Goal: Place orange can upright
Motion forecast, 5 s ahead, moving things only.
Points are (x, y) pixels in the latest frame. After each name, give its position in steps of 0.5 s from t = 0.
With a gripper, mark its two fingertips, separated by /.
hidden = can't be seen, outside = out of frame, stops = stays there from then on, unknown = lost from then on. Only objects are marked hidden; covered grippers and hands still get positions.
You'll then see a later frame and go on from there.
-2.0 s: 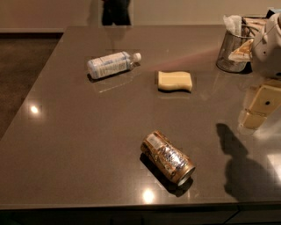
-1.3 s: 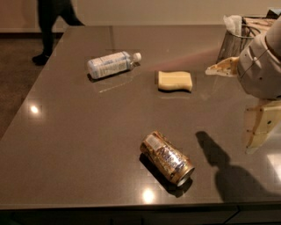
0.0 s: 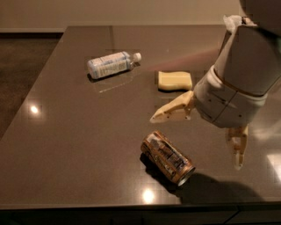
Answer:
orange soda can: (167, 158) (167, 158) (167, 158) (167, 158) (167, 158) (167, 158) (167, 158) (167, 158) (164, 157) (161, 154) (155, 145)
robot gripper: (151, 120)/(238, 167) (142, 135)/(232, 164) (139, 140)/(227, 162) (135, 150)/(221, 154) (131, 160)/(216, 147) (135, 168)/(215, 147) (138, 175)/(213, 150) (142, 178)/(207, 154) (149, 175)/(195, 158) (151, 170)/(184, 159) (144, 158)/(177, 153)

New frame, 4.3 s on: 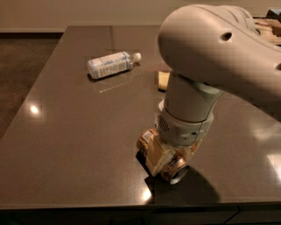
orange soda can: (163, 156) (157, 148) (151, 140) (150, 130) (149, 120) (146, 117) (145, 113) (151, 110) (161, 111) (165, 112) (162, 109)
robot gripper: (153, 174)/(186, 161) (147, 162)/(179, 155) (138, 149)/(172, 149) (134, 134)/(169, 143) (130, 119)/(166, 136) (127, 114)/(161, 133) (126, 109)/(157, 131) (132, 102)/(157, 131) (144, 99)/(162, 132) (150, 98)/(164, 131) (149, 94)/(162, 127)

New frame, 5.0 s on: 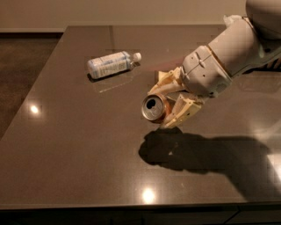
orange soda can: (162, 109) (157, 105) (160, 105) (165, 102) (166, 94) (161, 91) (152, 94) (144, 100) (135, 106) (136, 111) (136, 112)
robot gripper: (149, 94)/(162, 127) (143, 90)/(157, 122) (147, 90)/(160, 122) (156, 84)/(163, 115) (166, 72)/(164, 105) (161, 69)/(157, 97) (151, 74)/(145, 96) (143, 82)/(134, 102) (134, 91)/(122, 108) (135, 96)/(122, 112) (136, 98)/(122, 114)

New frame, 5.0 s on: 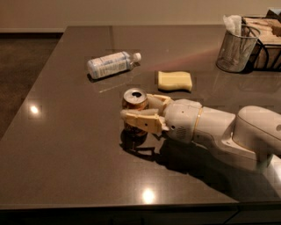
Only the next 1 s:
robot gripper: (136, 98)/(122, 114) (138, 95)/(120, 116) (147, 89)/(116, 122)

